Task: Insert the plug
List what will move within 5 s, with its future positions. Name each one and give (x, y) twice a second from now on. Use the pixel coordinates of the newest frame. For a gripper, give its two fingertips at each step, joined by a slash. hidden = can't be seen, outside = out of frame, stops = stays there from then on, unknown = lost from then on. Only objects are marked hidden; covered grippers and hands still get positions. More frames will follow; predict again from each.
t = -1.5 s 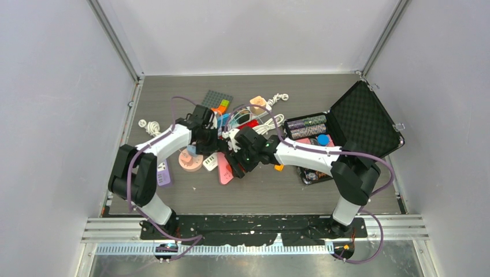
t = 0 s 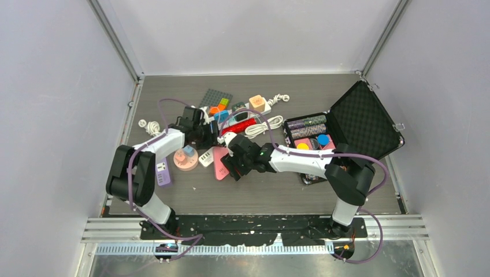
robot's right gripper: (233, 174)/(243, 163) (233, 174)/(243, 164) (232, 173)/(243, 163) (232, 174)/(243, 164) (230, 172)/(241, 163) (223, 166)/(238, 155) (223, 161)/(239, 149) (226, 168)/(240, 154) (230, 171)/(240, 161) (230, 174)/(239, 163) (224, 174)/(234, 163)

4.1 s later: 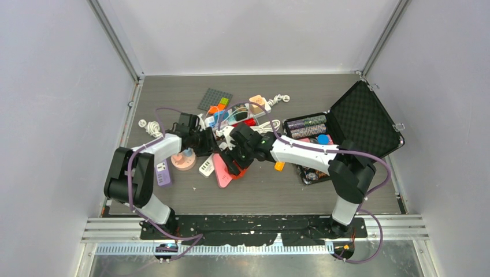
robot's left gripper: (213, 154)/(220, 152) (213, 154)/(220, 152) (213, 153)/(219, 151) (212, 153)/(219, 151) (211, 155)/(219, 153) (211, 156)/(219, 154) (211, 157)/(219, 154) (210, 156)/(218, 153) (207, 154)/(215, 151) (202, 153)/(219, 148) (192, 143)/(212, 141)
robot's right gripper: (230, 173)/(240, 162) (228, 175)/(238, 164) (224, 174)/(235, 164) (223, 172)/(234, 162) (223, 168)/(239, 156) (228, 179)/(241, 164) (231, 178)/(240, 166) (229, 181)/(238, 170) (225, 179)/(234, 168) (223, 175)/(236, 161) (232, 150)/(250, 137)

